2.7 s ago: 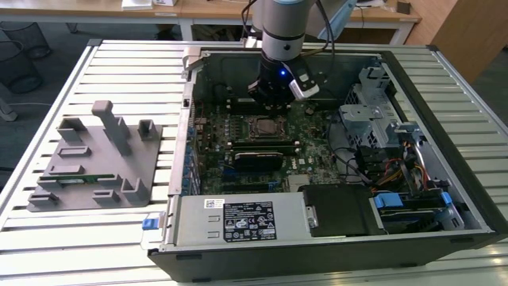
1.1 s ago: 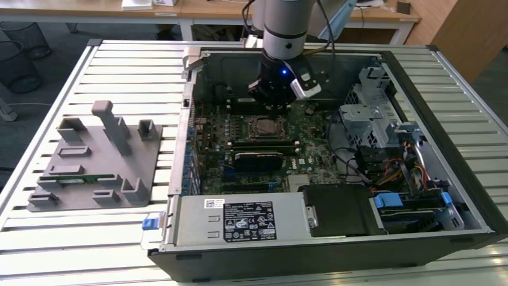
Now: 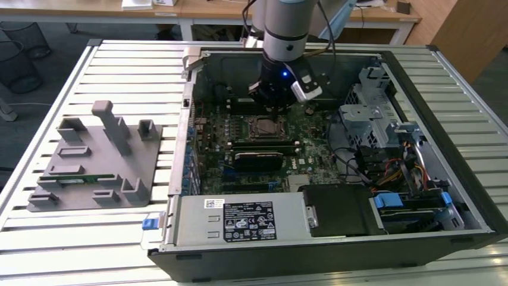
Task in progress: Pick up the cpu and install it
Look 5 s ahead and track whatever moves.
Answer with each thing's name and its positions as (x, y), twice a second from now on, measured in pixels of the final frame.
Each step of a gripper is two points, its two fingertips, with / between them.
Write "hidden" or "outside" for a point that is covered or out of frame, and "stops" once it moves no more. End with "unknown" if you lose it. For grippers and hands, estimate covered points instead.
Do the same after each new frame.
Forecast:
gripper: (272, 121)/(272, 121) (273, 123)/(273, 123) (273, 125)/(273, 125) (274, 122)/(274, 122) (275, 118)/(275, 118) (276, 123)/(276, 123) (276, 129)/(276, 129) (275, 130)/(275, 130) (274, 134)/(273, 134) (268, 137)/(268, 137) (265, 139)/(264, 139)

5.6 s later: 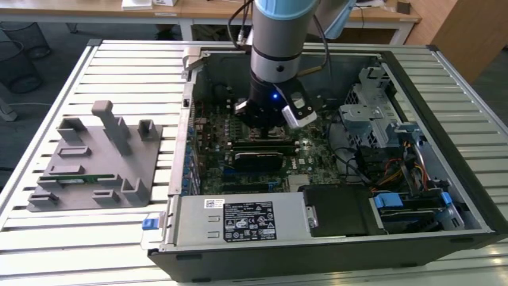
gripper: (263, 140)/(263, 140) (259, 140)/(259, 140) (257, 142)/(257, 142) (254, 142)/(254, 142) (252, 144)/(251, 144) (250, 144)/(250, 144) (250, 143)/(249, 143) stops

